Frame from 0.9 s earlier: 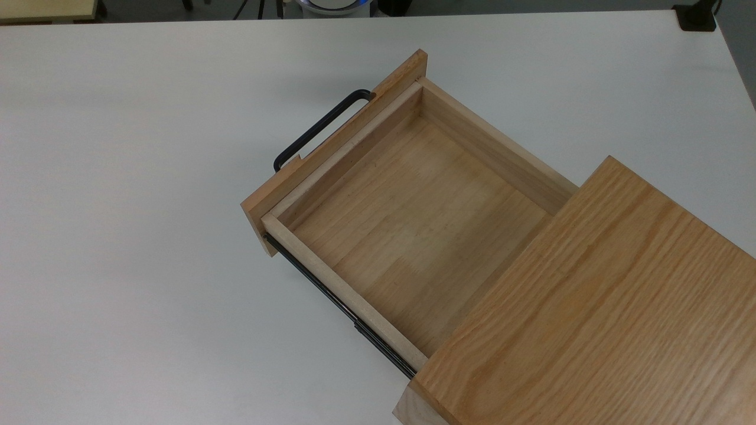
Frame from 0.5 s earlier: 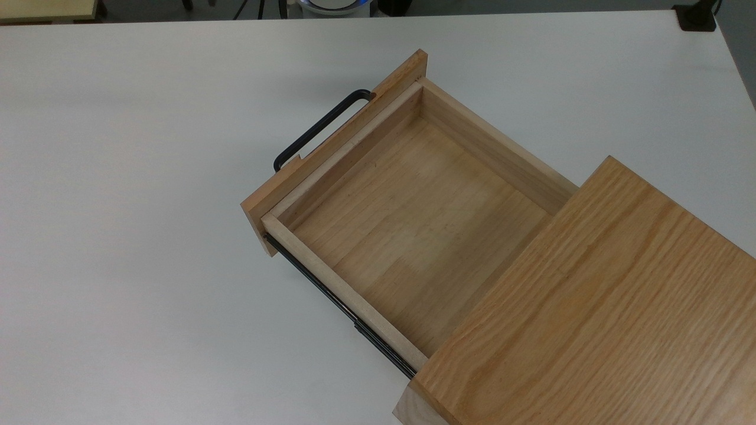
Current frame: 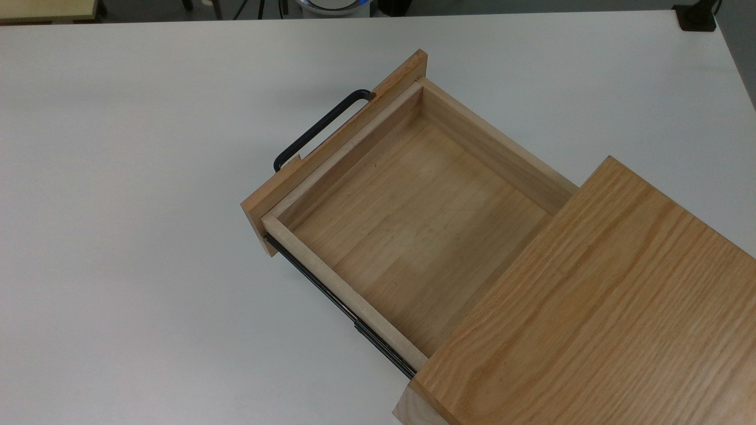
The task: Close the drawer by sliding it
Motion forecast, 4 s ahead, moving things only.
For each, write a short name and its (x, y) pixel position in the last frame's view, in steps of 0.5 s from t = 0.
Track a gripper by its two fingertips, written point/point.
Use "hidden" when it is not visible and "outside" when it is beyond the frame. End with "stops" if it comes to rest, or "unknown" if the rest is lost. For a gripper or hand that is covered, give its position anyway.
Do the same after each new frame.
wooden drawer with black handle: (413, 224) (413, 224) (421, 230) (453, 257) (505, 299) (555, 340) (593, 371) (600, 377) (600, 377)
gripper: (223, 15)/(283, 9) (268, 33)/(272, 30) (294, 88)/(294, 88) (342, 148)/(342, 148) (400, 186)/(400, 186) (452, 226)/(452, 226) (483, 252)/(483, 252) (481, 242)/(481, 242) (368, 112)/(376, 109)

